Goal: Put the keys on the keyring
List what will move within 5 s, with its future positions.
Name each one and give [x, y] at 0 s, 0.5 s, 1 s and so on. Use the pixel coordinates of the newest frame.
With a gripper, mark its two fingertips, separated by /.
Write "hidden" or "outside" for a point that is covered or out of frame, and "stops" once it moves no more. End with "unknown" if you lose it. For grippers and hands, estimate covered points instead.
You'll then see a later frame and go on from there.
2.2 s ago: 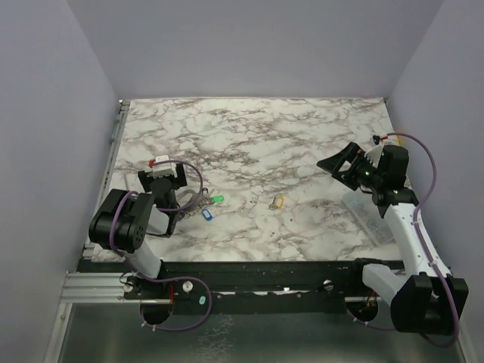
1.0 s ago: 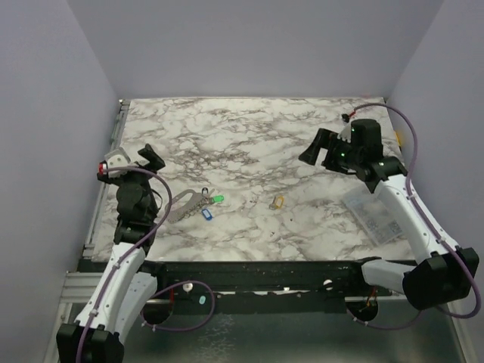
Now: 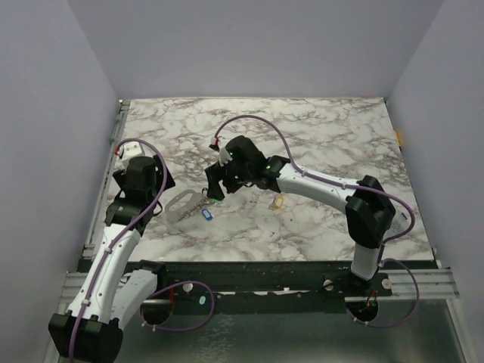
robot's right gripper: [209, 195]/[223, 184] [199, 191]/[206, 186] [201, 199]/[206, 196] [197, 196]/[201, 194] [194, 198]/[199, 195] [197, 200]/[202, 197] [199, 198]/[205, 194] [204, 198]/[209, 196] [207, 201]/[212, 199] [205, 201]/[211, 198] [200, 207]/[206, 203]

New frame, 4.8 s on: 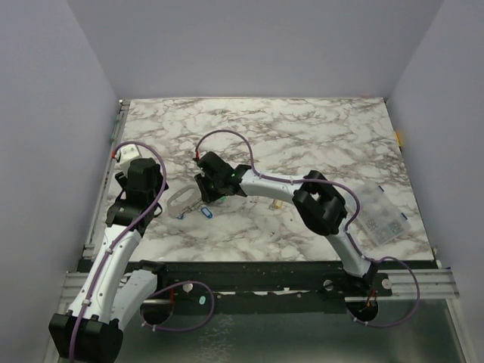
flat metal keyring holder: [185, 201] [183, 200] [183, 200] [183, 200] [183, 200] [184, 200] [185, 200] [185, 199] [186, 198] [191, 194] [202, 182]
key with green tag: [219, 198] hidden [218, 196] [218, 196] [218, 196] [217, 195] [217, 194] [218, 194] [218, 193] [218, 189] [220, 182]
key with blue tag: [206, 213] hidden [206, 211] [206, 211] [206, 211] [206, 211] [206, 211] [206, 211] [206, 211] [208, 205] [213, 193]
key with blue tag: [181, 216] [178, 216] [178, 216] [178, 216] [178, 216] [179, 216] [179, 215] [180, 215] [180, 215] [185, 210] [195, 198]
robot's left gripper: [140, 185]/[157, 177] [143, 185]/[162, 178] [175, 192]/[187, 187] [198, 193]/[205, 191] [201, 193]/[207, 192] [197, 191]/[204, 189] [199, 194]/[204, 192] [200, 193]/[203, 192] [204, 192]/[204, 192] [204, 188]/[204, 188] [211, 170]/[211, 170]
robot's right gripper: [203, 200]/[209, 197] [195, 210]/[200, 202] [225, 186]/[237, 177] [245, 190]/[258, 183] [249, 193]/[261, 186] [249, 194]/[262, 187] [249, 194]/[262, 187] [250, 195]/[262, 187] [250, 196]/[262, 189] [250, 196]/[263, 189] [249, 186]/[262, 178]

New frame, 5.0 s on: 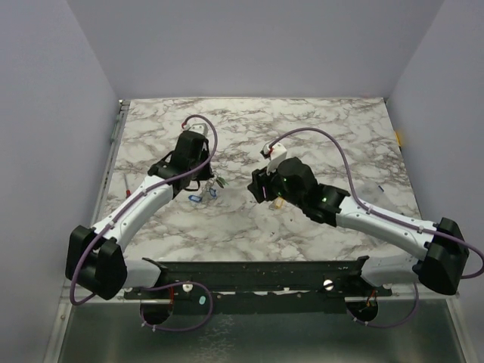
flat metal keyring holder: [202, 182] [216, 176] [232, 185] [231, 235] [236, 251] [236, 251] [236, 251] [229, 253] [237, 234] [230, 231] [227, 235]
key with green tag: [220, 182] [228, 183] [236, 194] hidden hidden hidden hidden hidden [228, 266] stops
key with blue tag: [213, 193] [219, 192] [226, 199] [211, 219] [220, 226] hidden hidden hidden [225, 219] [216, 217] [214, 220]
key with blue tag: [195, 198] [212, 202] [225, 203] [210, 236] [213, 268] [213, 268] [213, 268] [203, 264] [216, 235] [212, 238] [208, 239]
key with black tag: hidden hidden hidden hidden hidden hidden hidden [230, 261] hidden [231, 238] [229, 242]
robot's left gripper: [211, 170]/[211, 170] [221, 167]/[221, 167] [232, 174]/[232, 174] [233, 178]/[233, 178] [215, 186]/[221, 188] [211, 220]/[225, 220] [218, 236]/[226, 236] [227, 233]/[227, 233] [233, 213]/[233, 213] [218, 210]/[219, 210] [199, 198]/[224, 191]
robot's right gripper: [249, 186]/[262, 178] [252, 179]/[264, 168] [249, 186]/[255, 170] [251, 167]/[258, 154] [252, 180]/[256, 170] [258, 198]/[266, 191] [260, 199]/[268, 192] [261, 199]/[269, 192] [262, 193]/[270, 185] [259, 194]/[270, 184] [255, 212]/[269, 205]

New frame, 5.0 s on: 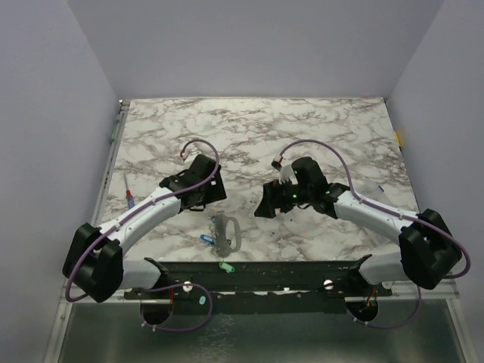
flat metal keyring holder: [227, 235] [227, 235] [227, 235] [227, 235] [228, 235] [229, 234] [229, 234] [231, 235] [242, 240] stops
key with blue tag: [214, 220] hidden hidden [214, 220] [214, 220] [214, 220] [214, 220] [215, 221] [226, 240] [221, 237] [221, 237]
key with blue tag: [207, 239] hidden hidden hidden hidden hidden hidden hidden [258, 229] hidden hidden
key with black tag: [228, 242] [228, 242] [228, 242] [228, 242] hidden hidden hidden hidden hidden [222, 251] [222, 251]
robot's left gripper: [198, 201]/[222, 195] [210, 236]/[222, 235] [213, 247]/[223, 247] [204, 248]/[211, 244] [210, 249]/[213, 244] [211, 248]/[214, 242] [214, 248]/[217, 242] [218, 246]/[218, 246] [222, 237]/[222, 237] [225, 200]/[225, 200] [219, 216]/[235, 212]
robot's right gripper: [255, 213]/[269, 206] [255, 212]/[269, 206] [256, 211]/[270, 204] [258, 213]/[271, 206] [260, 214]/[274, 207] [261, 214]/[274, 207] [261, 215]/[275, 207] [262, 216]/[275, 208] [262, 214]/[276, 206] [259, 205]/[269, 192] [258, 208]/[270, 200]

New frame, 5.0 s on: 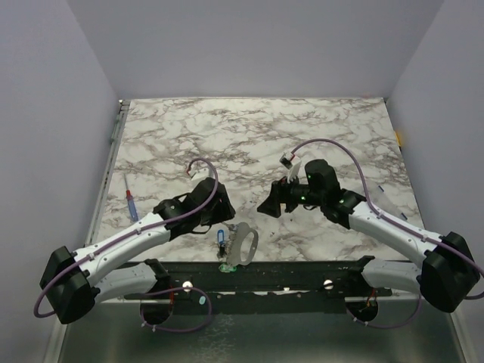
key with blue tag: [221, 237] hidden hidden [222, 239] [222, 238] [222, 237] hidden [237, 227] hidden hidden hidden
key with blue tag: hidden hidden hidden hidden hidden hidden [219, 249] [222, 248] [223, 245] [222, 240] hidden
robot's left gripper: [219, 215]/[235, 212] [225, 238]/[239, 241] [232, 236]/[240, 237] [238, 234]/[238, 234] [241, 208]/[241, 208] [219, 225]/[239, 227] [231, 236]/[242, 238] [236, 237]/[237, 237] [235, 230]/[235, 230] [240, 217]/[240, 217] [216, 240]/[237, 240]
robot's right gripper: [258, 208]/[270, 200] [262, 211]/[275, 204] [263, 211]/[277, 204] [265, 212]/[278, 204] [265, 211]/[278, 204] [265, 235]/[279, 234] [261, 234]/[274, 236] [261, 234]/[274, 236] [261, 234]/[275, 235] [260, 231]/[273, 230] [257, 242]/[270, 246]

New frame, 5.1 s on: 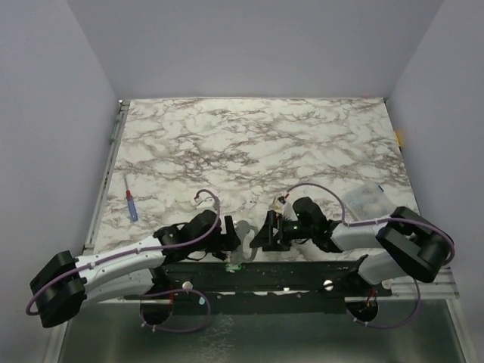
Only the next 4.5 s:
flat metal keyring holder: [244, 242] [241, 240] [239, 241] [240, 208] [253, 176] [253, 191] [263, 191] [271, 187] [275, 185] [275, 186]
key with green tag: [233, 266] [232, 266] [231, 265] [313, 245] [473, 209] hidden hidden hidden hidden hidden
key with blue tag: hidden [224, 233] hidden hidden [225, 147] hidden hidden hidden hidden hidden
key with black tag: [219, 256] [218, 257] hidden hidden hidden hidden [249, 229] [260, 218] [257, 218] [268, 218]
robot's left gripper: [217, 244]/[239, 243] [239, 244]/[249, 243] [240, 250]/[240, 249] [246, 208]/[247, 208] [249, 202]/[250, 202] [248, 205]/[248, 205] [259, 205]/[259, 205] [265, 199]/[265, 199] [269, 198]/[269, 199] [269, 200]/[269, 200]
robot's right gripper: [251, 244]/[263, 248] [247, 242]/[255, 249] [251, 241]/[259, 247] [277, 194]/[290, 194] [281, 213]/[299, 214] [272, 213]/[290, 209] [266, 194]/[282, 186] [272, 191]/[282, 178] [276, 200]/[280, 183] [277, 195]/[277, 195]

